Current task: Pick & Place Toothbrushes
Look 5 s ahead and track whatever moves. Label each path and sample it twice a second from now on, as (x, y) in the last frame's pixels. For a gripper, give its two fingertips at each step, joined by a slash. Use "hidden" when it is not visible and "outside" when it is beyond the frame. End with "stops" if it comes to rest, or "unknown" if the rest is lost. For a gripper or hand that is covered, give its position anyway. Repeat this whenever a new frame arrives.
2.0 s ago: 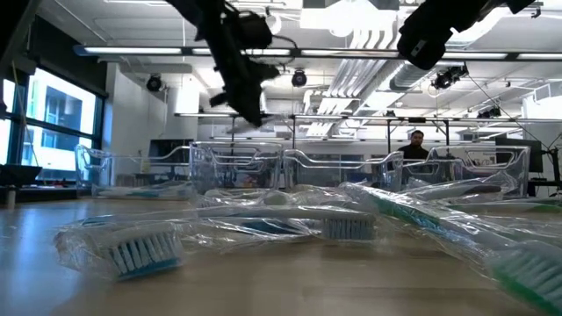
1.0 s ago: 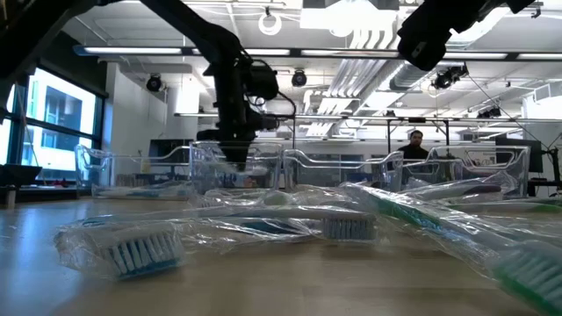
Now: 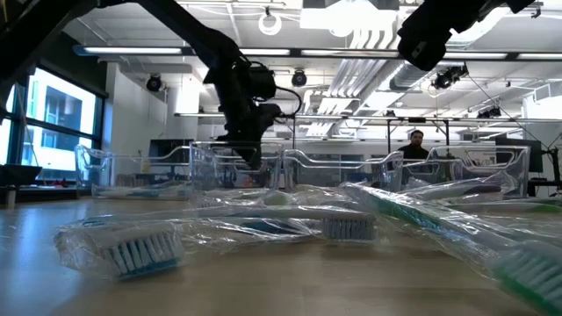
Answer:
robot's left gripper: (254, 166)/(256, 164) (266, 110)/(268, 109) (296, 36)/(298, 34) outside outside outside outside outside outside outside outside
robot's right gripper: (403, 29)/(400, 34) (402, 29)/(400, 34) (400, 25)/(398, 31) (400, 25)/(398, 30) (417, 46)/(414, 50) (427, 44)/(423, 49) (432, 40)/(429, 46) (407, 55)/(405, 60) (399, 46)/(398, 51) stops

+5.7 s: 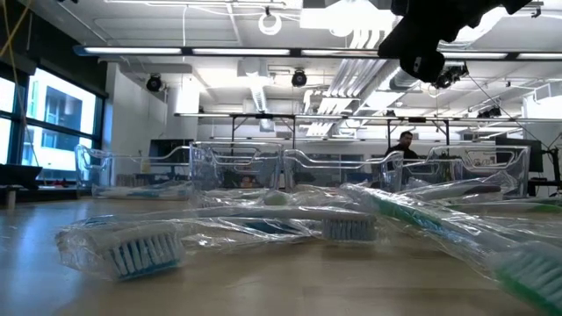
wrapped purple toothbrush: (427, 192) (427, 192) (427, 192) (427, 192) (427, 192) (427, 192) (427, 192) (424, 193) (414, 187) (403, 152) (393, 101)
robot's right gripper: (380, 52)/(380, 54) (387, 107)/(387, 107) (380, 134)/(380, 134) (406, 96)/(407, 96) (435, 160)/(435, 160) (438, 163)/(446, 168) (438, 181)/(445, 185) (438, 193)/(442, 194) (446, 195)/(447, 195) (439, 154)/(439, 154) (422, 103)/(422, 103)

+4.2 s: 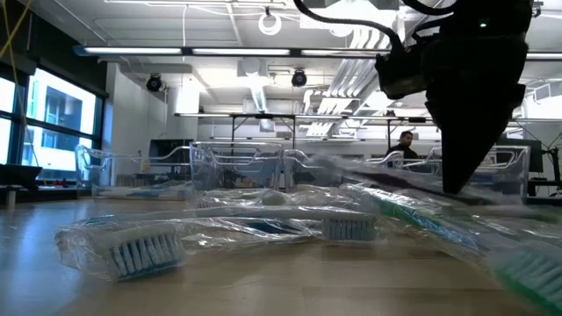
wrapped purple toothbrush: (408, 183) (399, 132) (401, 97) (426, 109) (436, 131) (439, 148) (442, 165) (445, 185) stops
robot's right gripper: (449, 188)/(450, 188) (433, 132)/(433, 132) (428, 96)/(428, 96) (445, 107)/(446, 107) (455, 127)/(455, 127) (463, 151)/(464, 151) (454, 162)/(454, 162) (452, 160)/(458, 157) (427, 121)/(430, 122) (377, 44)/(377, 46) (382, 41)/(381, 45)

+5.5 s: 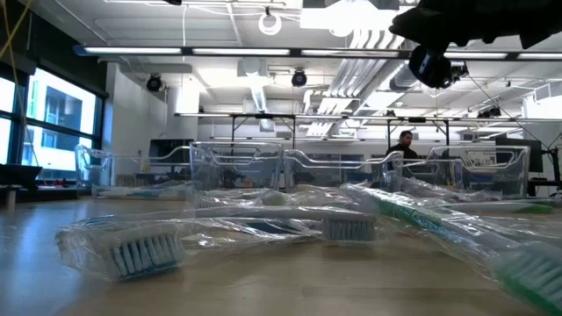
robot's left gripper: outside outside outside outside outside outside (241, 4)/(241, 1) (250, 72)/(252, 69) (254, 127)/(254, 127) (248, 149)/(248, 149) (246, 173)/(250, 171)
robot's right gripper: (392, 23)/(391, 28) (407, 7)/(404, 12) outside/(418, 3) (421, 9)/(418, 15) (409, 24)/(407, 29) (409, 23)/(407, 28) (411, 31)/(408, 36) (406, 54)/(404, 58) (407, 64)/(405, 67) (404, 65)/(403, 69) (403, 67)/(402, 71)

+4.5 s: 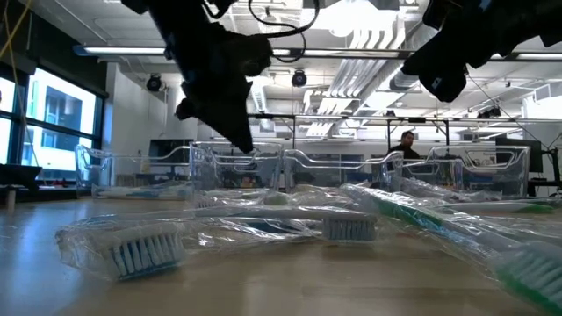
wrapped purple toothbrush: (255, 203) (255, 203) (255, 203) (257, 203) (261, 203) (279, 161) (301, 106) hidden hidden (332, 1) (332, 1)
wrapped green and white toothbrush: (493, 207) (493, 207) (493, 207) (493, 207) (506, 211) (517, 214) (522, 215) stops
robot's left gripper: (248, 149)/(248, 149) (246, 173)/(250, 171) (230, 185)/(241, 181) (242, 220)/(254, 218) (240, 220)/(246, 219) (253, 195)/(254, 194) (308, 82)/(309, 81) outside outside outside outside
robot's right gripper: (404, 65)/(403, 69) (403, 67)/(402, 71) (405, 71)/(404, 74) (407, 74)/(405, 77) (408, 76)/(407, 79) (408, 76)/(407, 79) (405, 58)/(403, 62) outside outside outside outside

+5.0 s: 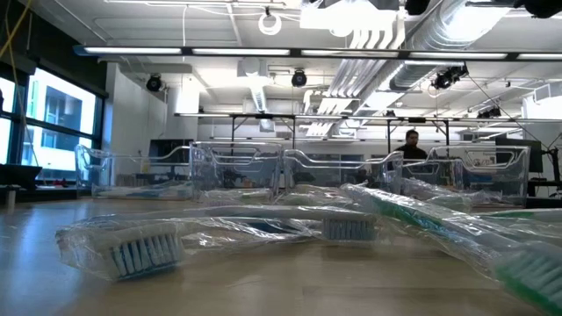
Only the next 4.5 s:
wrapped purple toothbrush: (332, 1) (332, 1) (330, 1) (339, 6) (362, 33) (401, 79) (410, 119) (427, 136) (447, 148) (464, 158)
robot's right gripper: outside outside outside outside outside (417, 40)/(418, 41) (415, 87)/(416, 87) (433, 68)/(433, 68) (436, 110)/(437, 110) (433, 133)/(433, 133)

